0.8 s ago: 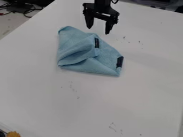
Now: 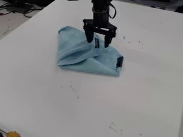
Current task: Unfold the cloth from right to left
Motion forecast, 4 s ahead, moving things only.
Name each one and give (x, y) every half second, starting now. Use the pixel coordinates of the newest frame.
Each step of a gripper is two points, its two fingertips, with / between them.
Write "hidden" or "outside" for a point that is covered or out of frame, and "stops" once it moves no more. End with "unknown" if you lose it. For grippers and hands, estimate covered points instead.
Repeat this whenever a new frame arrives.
light blue cloth: (87, 53) (87, 53) (87, 53) (87, 52) (87, 50) (79, 52) (76, 54) (68, 56) (65, 57)
black robot gripper: (90, 43)/(106, 48) (86, 45)/(102, 49) (88, 46)/(98, 48) (89, 43)/(93, 44) (80, 25)/(84, 26) (43, 45)/(49, 46) (34, 60)/(40, 60) (15, 59)/(29, 59) (0, 64)/(13, 64)

